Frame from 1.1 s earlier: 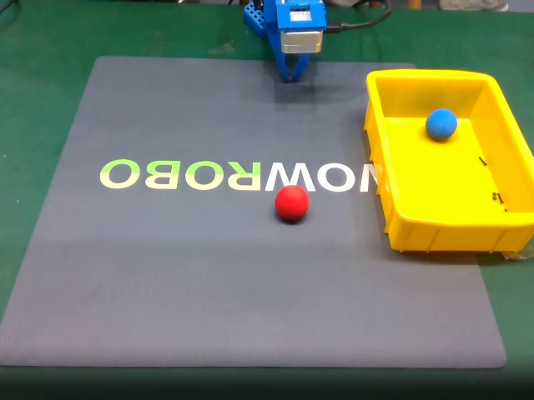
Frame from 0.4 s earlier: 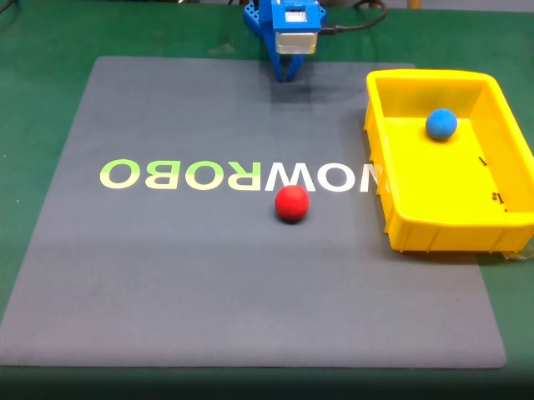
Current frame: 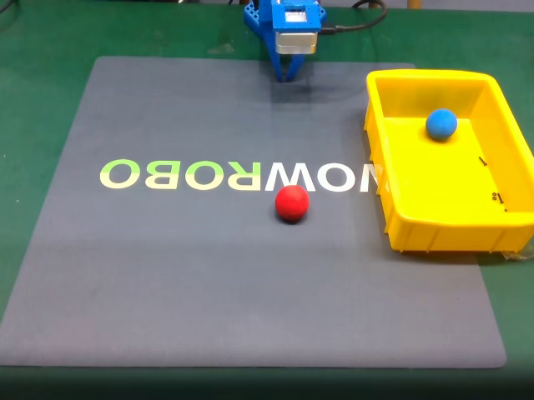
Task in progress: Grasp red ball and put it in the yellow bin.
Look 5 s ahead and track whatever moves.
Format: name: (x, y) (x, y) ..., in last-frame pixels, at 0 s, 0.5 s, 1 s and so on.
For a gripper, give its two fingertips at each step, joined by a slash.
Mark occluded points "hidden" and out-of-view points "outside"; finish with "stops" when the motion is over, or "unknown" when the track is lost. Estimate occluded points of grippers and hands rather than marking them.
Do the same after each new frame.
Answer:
red ball: (292, 202) (292, 202) (292, 202) (292, 202) (292, 202) (292, 202) (292, 202) (290, 203) (297, 180) (357, 119) (456, 56)
blue robot gripper: (280, 81)/(289, 80) (271, 79)/(310, 80) (259, 47)/(313, 50) (241, 68)/(300, 73) (251, 128)/(310, 129) (259, 176)/(318, 176) (266, 210)/(321, 210) (268, 219)/(309, 220) (282, 197)/(313, 198) (343, 139)/(374, 137) (446, 79)/(473, 73)

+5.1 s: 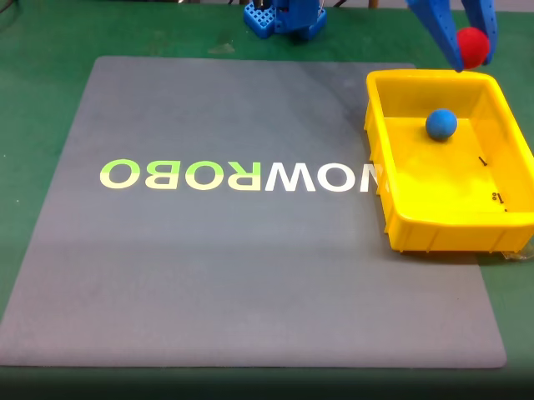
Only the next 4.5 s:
red ball: (469, 47) (446, 139) (461, 153) (464, 152) (462, 148) stops
blue robot gripper: (460, 71)/(486, 64) (464, 70)/(514, 52) (454, 49)/(509, 32) (375, 48)/(410, 38) (285, 57)/(295, 56) (286, 83)/(294, 82) stops

